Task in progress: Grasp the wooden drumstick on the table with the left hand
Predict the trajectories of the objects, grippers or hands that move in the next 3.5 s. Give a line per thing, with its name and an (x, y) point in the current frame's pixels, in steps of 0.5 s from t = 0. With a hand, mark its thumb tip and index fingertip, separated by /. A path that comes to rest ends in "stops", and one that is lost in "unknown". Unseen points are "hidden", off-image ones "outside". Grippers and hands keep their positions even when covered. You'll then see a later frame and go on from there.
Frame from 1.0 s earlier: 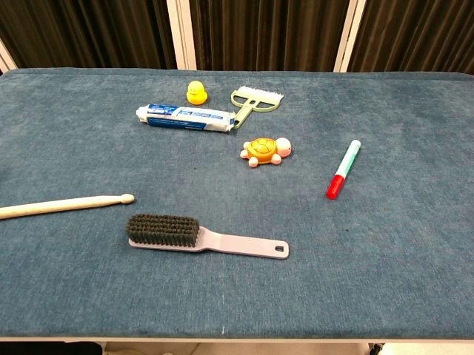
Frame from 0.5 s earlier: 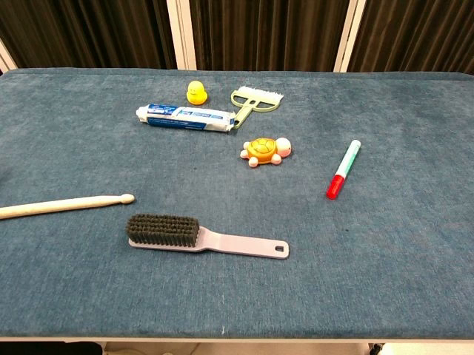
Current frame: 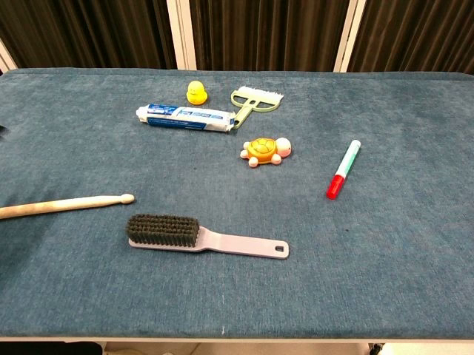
left robot hand: outside (50, 223)/(79, 164) (47, 212)/(61, 178) (42, 214)/(54, 185) (38, 216)/(47, 190) (35, 219)/(41, 196) (34, 209)/(39, 200) (32, 209)/(36, 200)

